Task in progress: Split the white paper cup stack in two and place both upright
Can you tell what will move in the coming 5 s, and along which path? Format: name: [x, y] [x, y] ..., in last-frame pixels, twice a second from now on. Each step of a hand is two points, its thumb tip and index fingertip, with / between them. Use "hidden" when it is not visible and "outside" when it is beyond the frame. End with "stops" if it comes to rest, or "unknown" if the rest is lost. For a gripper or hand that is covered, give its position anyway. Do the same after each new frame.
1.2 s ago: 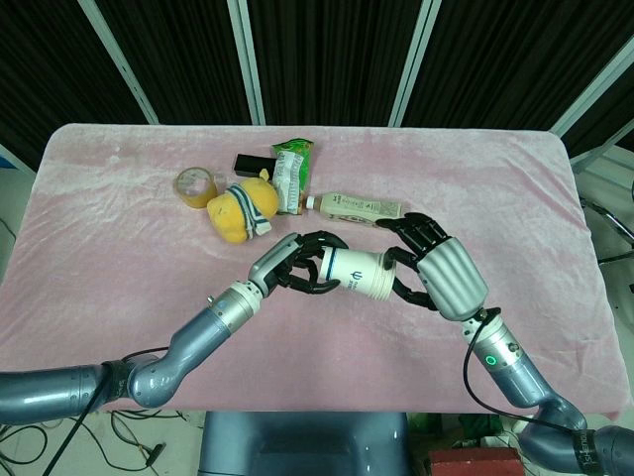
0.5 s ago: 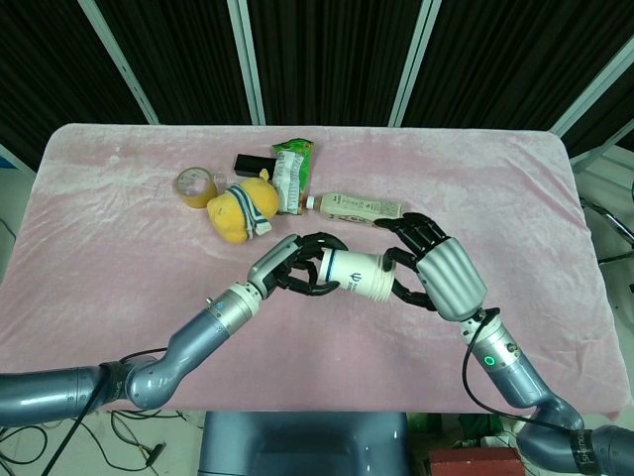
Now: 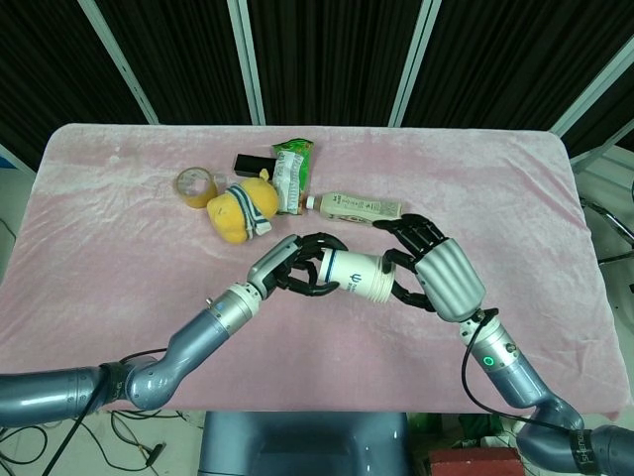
white paper cup stack: [352, 274] [352, 274] [343, 265] [311, 249] [283, 250] [254, 253] [222, 266] [207, 280] [204, 282] [209, 287] [212, 290]
white paper cup stack: [363, 277] [362, 278] [376, 277] [413, 264] [438, 269] [438, 295] [423, 311] [411, 319] [408, 322] [406, 325] [399, 325]
left robot hand: [339, 285]/[348, 250] [338, 285]/[347, 250] [330, 277]/[338, 242] [298, 261]/[304, 226] [269, 262]/[277, 226] [242, 267]/[254, 233] [212, 280]/[227, 248] [197, 292]/[210, 261] [194, 294]/[205, 264] [194, 299]/[206, 266] [195, 304]/[210, 265]
right robot hand: [388, 284]/[385, 272] [388, 285]/[384, 273] [400, 283]/[398, 271] [437, 272]/[436, 258] [458, 270]/[456, 259] [450, 287]/[448, 278] [429, 300]/[428, 293] [413, 308]/[412, 301] [407, 312]/[407, 305] [405, 316]/[404, 308] [402, 316]/[388, 280]

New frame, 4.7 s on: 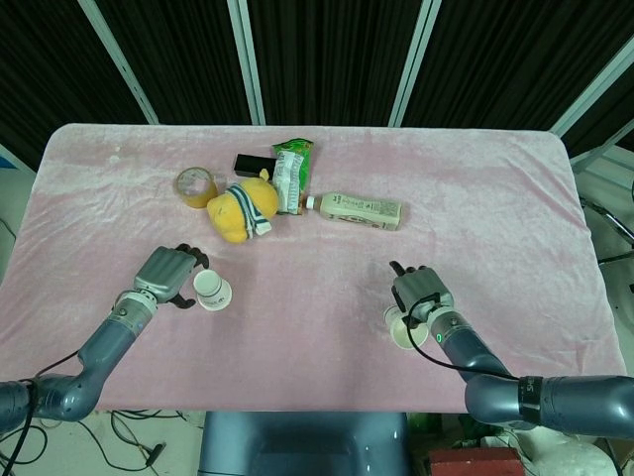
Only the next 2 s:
white paper cup stack: [405, 326] [397, 324] [397, 315] [394, 306] [394, 306]
left robot hand: [194, 301]/[207, 267] [195, 302]/[211, 262] [188, 291]/[205, 248] [159, 286]/[171, 234] [104, 301]/[104, 244]
right robot hand: [404, 318]/[403, 310] [402, 314]/[383, 268] [418, 303]/[399, 252] [484, 292]/[476, 227] [572, 323]/[588, 257]

